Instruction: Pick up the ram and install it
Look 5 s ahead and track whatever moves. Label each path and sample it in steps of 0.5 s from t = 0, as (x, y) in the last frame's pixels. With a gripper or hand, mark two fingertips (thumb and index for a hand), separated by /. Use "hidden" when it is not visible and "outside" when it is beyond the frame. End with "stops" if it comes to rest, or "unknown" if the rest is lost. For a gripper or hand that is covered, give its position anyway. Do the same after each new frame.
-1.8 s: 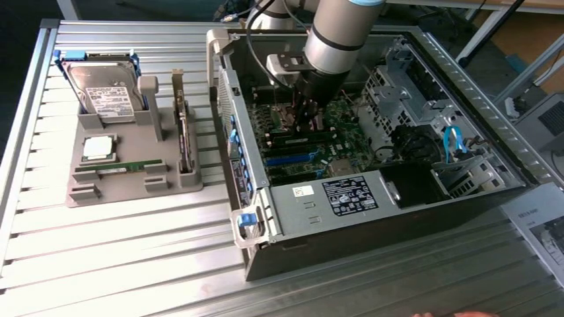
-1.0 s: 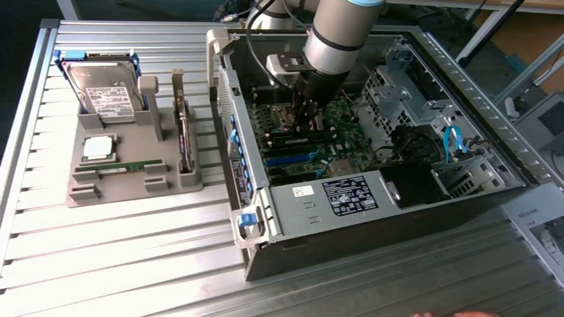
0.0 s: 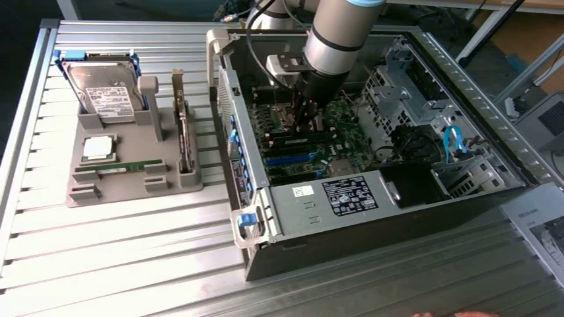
black robot gripper: (295, 134)/(296, 131) (295, 134)/(296, 131) (295, 134)/(296, 131) (295, 134)/(296, 131) (295, 134)/(296, 131) (295, 133)/(296, 131) (296, 132)/(297, 129) (297, 129)/(298, 126) (298, 125)/(299, 122) (299, 122)/(300, 119) (300, 118)/(301, 116)

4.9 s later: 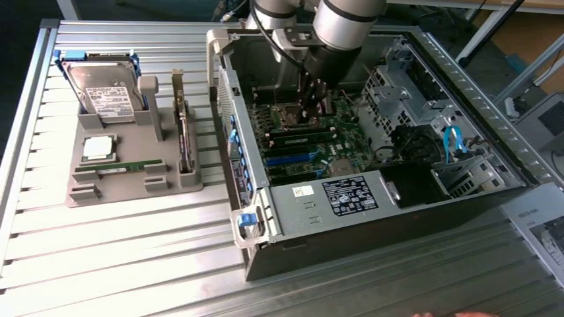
black robot gripper: (300, 119)/(300, 116) (301, 115)/(302, 113) (302, 112)/(303, 109) (303, 108)/(304, 106) (304, 105)/(305, 102) (306, 101)/(307, 98) (308, 98)/(308, 95) (309, 94)/(309, 92) (310, 91)/(310, 88) stops
human hand: (416, 315)/(456, 313) (416, 315)/(456, 313) (416, 315)/(456, 313) (416, 315)/(456, 313) (416, 315)/(456, 313) (416, 315)/(456, 313) (416, 315)/(456, 313) (416, 315)/(456, 313) (416, 315)/(456, 313) (416, 315)/(456, 313) (416, 315)/(466, 307)

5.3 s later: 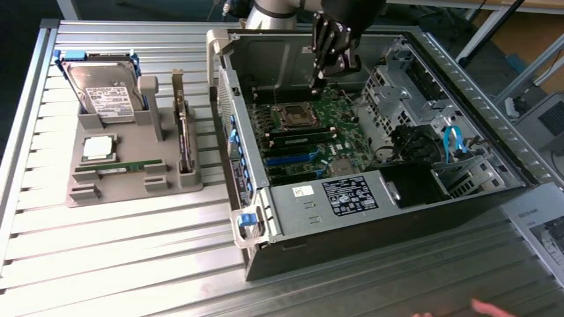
human hand: (416, 315)/(473, 303) (415, 315)/(458, 309) (415, 315)/(449, 313) stops

